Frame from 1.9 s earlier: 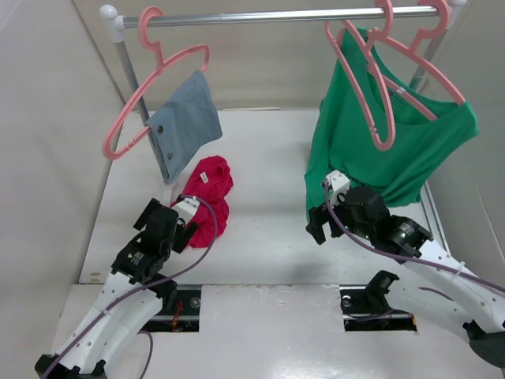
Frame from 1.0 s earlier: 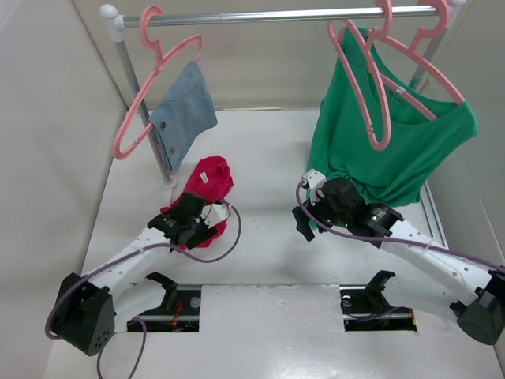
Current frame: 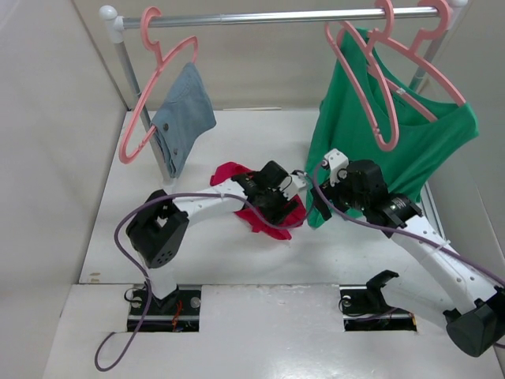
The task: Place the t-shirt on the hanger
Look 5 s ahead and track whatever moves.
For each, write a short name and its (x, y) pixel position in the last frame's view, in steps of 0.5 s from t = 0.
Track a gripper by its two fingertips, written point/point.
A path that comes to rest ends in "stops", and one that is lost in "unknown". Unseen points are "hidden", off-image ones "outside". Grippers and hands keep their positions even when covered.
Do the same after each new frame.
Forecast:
pink plastic hanger: (369, 78) (374, 82) (368, 78) (374, 82) (369, 79) (359, 68) (356, 62) (299, 132) (308, 159) (308, 161) (306, 171)
robot's left gripper: (272, 209)/(282, 222) (251, 203)/(264, 231) (215, 202)/(229, 229) (214, 197)/(233, 220) (220, 193)/(241, 215) (221, 194)/(242, 216) (224, 198)/(241, 215) (230, 186)/(248, 196) (230, 177)/(242, 182) (226, 166)/(240, 170) (230, 167)/(231, 168)
robot's right gripper: (316, 205)/(338, 188) (309, 211)/(328, 190) (279, 155)/(297, 123) (366, 66)/(412, 48) (361, 72)/(404, 64) (367, 90)/(374, 89) (367, 83)/(369, 83) (322, 146)/(323, 144) (327, 170)/(329, 169) (326, 171)/(327, 170) (322, 182)/(323, 181)

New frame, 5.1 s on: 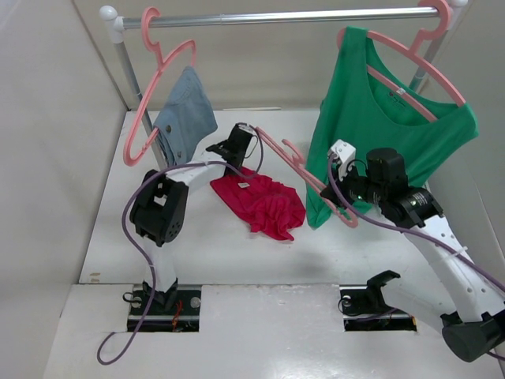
pink plastic hanger: (306, 174) (310, 199) (300, 202) (294, 198) (291, 196) (287, 194) (283, 188) (284, 189) (284, 183) (282, 182) (278, 192)
robot's left gripper: (228, 167)/(229, 168) (227, 161)/(228, 162) (243, 160)/(244, 161) (236, 156)/(237, 157) (235, 161)/(236, 162) (236, 164)/(237, 165) (245, 156)/(246, 157) (261, 155)/(262, 156) (273, 162)/(275, 165) (245, 142)/(259, 168) (253, 144)/(257, 178)
robot's right gripper: (321, 193)/(322, 192) (331, 210)/(332, 209) (317, 217)/(318, 216) (317, 210)/(318, 209) (313, 207)/(314, 206) (311, 204)/(313, 203) (306, 200)/(307, 199) (305, 204)/(306, 203) (306, 199)/(307, 198) (307, 201)/(308, 200) (302, 208)/(303, 207)

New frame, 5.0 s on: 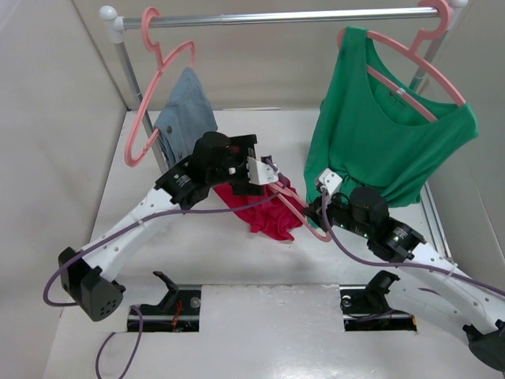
pink plastic hanger: (278, 193) (278, 200) (276, 204) (275, 197) (269, 185) (253, 171) (248, 166) (249, 172) (251, 181) (253, 190) (257, 196)
robot's left gripper: (253, 144)/(258, 178) (256, 170)/(255, 176) (252, 184)/(251, 193) (257, 185)/(257, 187) (244, 185)/(244, 188) (228, 182)/(230, 184) (228, 187)/(230, 189) (224, 186)/(226, 187) (226, 200)/(226, 202) (227, 196)/(228, 199) (236, 197)/(236, 199)
robot's right gripper: (302, 208)/(303, 207) (303, 214)/(304, 213) (304, 213)/(305, 212) (307, 209)/(308, 207) (294, 189)/(313, 170) (290, 180)/(303, 171) (261, 189)/(275, 184) (286, 190)/(286, 190) (325, 171)/(325, 171) (303, 166)/(303, 166) (294, 183)/(306, 166)

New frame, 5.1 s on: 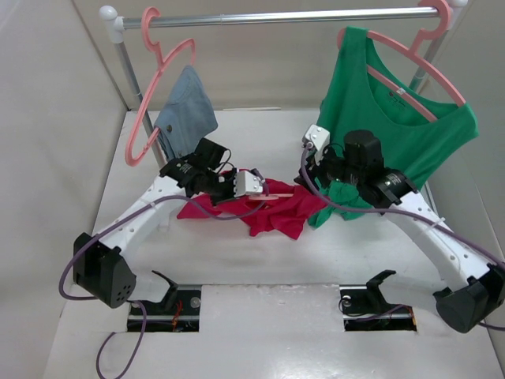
red t-shirt: (256, 204) (256, 205) (258, 206) (261, 206) (258, 205) (271, 198) (288, 188) (315, 145) (338, 113) (352, 107) (351, 103)
pink plastic hanger: (258, 197) (258, 196) (260, 197) (261, 192) (259, 188) (281, 177) (306, 162) (341, 103) (368, 63) (377, 56) (381, 52)
robot's left gripper: (236, 197)/(236, 199) (236, 192)/(236, 194) (238, 190)/(238, 193) (240, 184)/(240, 186) (236, 179)/(235, 182) (236, 172)/(236, 175) (220, 139)/(233, 167) (226, 141)/(240, 168) (223, 147)/(237, 175) (222, 150)/(237, 178) (222, 152)/(236, 179)
robot's right gripper: (294, 179)/(305, 160) (274, 208)/(279, 188) (276, 194)/(276, 193) (285, 192)/(289, 182) (280, 192)/(281, 191) (298, 194)/(298, 192) (320, 177)/(321, 175) (357, 117)/(359, 116) (374, 84)/(375, 84) (376, 85)/(378, 85) (371, 89)/(373, 88)

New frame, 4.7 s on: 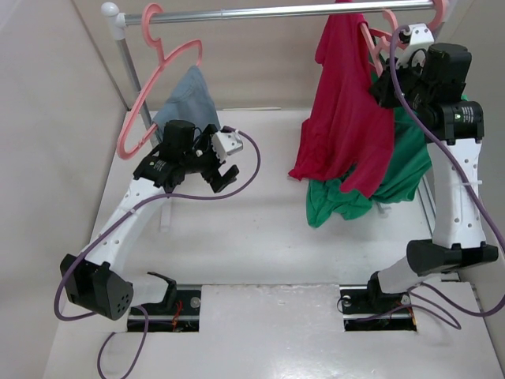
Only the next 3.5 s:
red t-shirt: (350, 107) (351, 100) (346, 103) (350, 106) (357, 120) stops
pink plastic hanger: (373, 57) (389, 47) (382, 47) (382, 55) (385, 69) stops
robot's left gripper: (222, 151)/(236, 178) (223, 152)/(236, 179) (223, 152)/(236, 179) (223, 154)/(236, 181) (222, 159)/(236, 186) (200, 189)/(220, 210) (186, 200)/(208, 219) (178, 204)/(202, 221)
robot's right gripper: (372, 87)/(373, 87) (384, 74)/(386, 73) (376, 71)/(378, 71) (368, 84)/(393, 80) (385, 103)/(429, 84) (332, 210)/(353, 191) (331, 227)/(354, 221) (329, 230)/(353, 226)

